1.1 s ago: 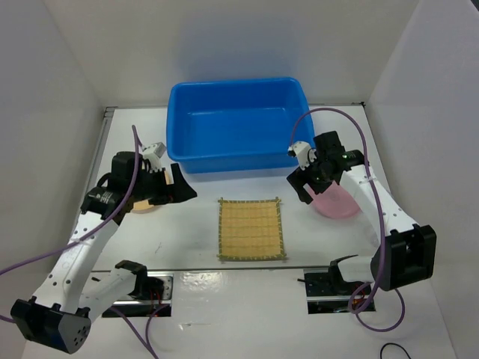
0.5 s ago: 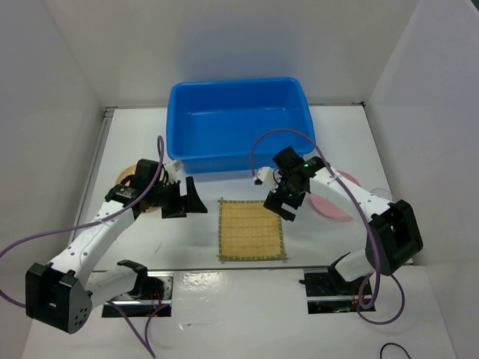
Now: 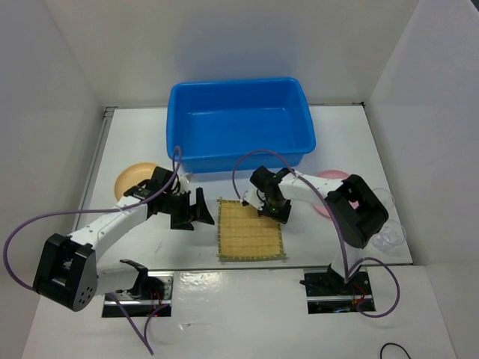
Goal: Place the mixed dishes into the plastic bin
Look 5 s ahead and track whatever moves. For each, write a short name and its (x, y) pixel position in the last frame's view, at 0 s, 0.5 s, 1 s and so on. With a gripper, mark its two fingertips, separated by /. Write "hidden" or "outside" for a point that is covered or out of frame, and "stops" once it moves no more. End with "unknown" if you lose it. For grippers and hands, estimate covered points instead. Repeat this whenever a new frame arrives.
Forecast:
woven bamboo mat: (250, 230) (249, 230) (249, 229) (250, 229) (251, 229) (256, 227) (247, 212) (261, 136) (258, 111) (257, 128) (258, 137)
robot's left gripper: (195, 228)/(214, 222) (200, 233)/(220, 226) (202, 229)/(221, 222) (209, 230)/(226, 221) (225, 230)/(239, 222) (237, 227)/(237, 226) (228, 214)/(228, 214) (237, 127)/(237, 127) (241, 111)/(242, 111) (243, 135)/(243, 134) (236, 142)/(246, 128)
robot's right gripper: (283, 223)/(283, 223) (283, 220)/(283, 220) (274, 217)/(274, 217) (276, 225)/(276, 225) (276, 225)/(276, 225) (280, 224)/(280, 224) (318, 167)/(318, 167) (335, 176)/(335, 176) (336, 174)/(336, 174) (336, 174)/(336, 174) (332, 174)/(332, 174)

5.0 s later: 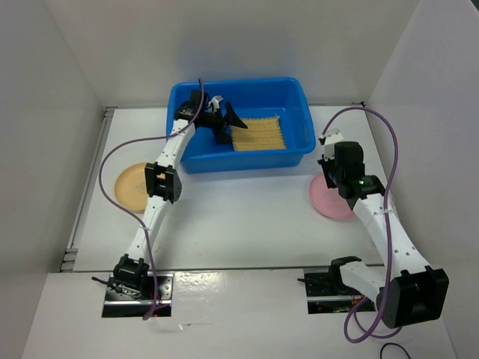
orange plate: (142, 186) (142, 186) (142, 186) (142, 186) (143, 184) (145, 180) (145, 180) (139, 166) (130, 144) (120, 122) (115, 109)
robot's left gripper: (236, 142)/(246, 128) (201, 133)/(220, 123) (106, 160)/(129, 140) (122, 223)/(133, 200) (133, 225)/(139, 210) (116, 181)/(116, 181) (109, 198)/(117, 176) (117, 214)/(128, 194) (125, 198)/(127, 195) (122, 187)/(122, 187) (113, 93)/(113, 93)
robot's right gripper: (332, 174)/(332, 174) (328, 175)/(328, 175) (324, 176)/(324, 176) (321, 178)/(322, 177) (313, 181)/(331, 173) stops

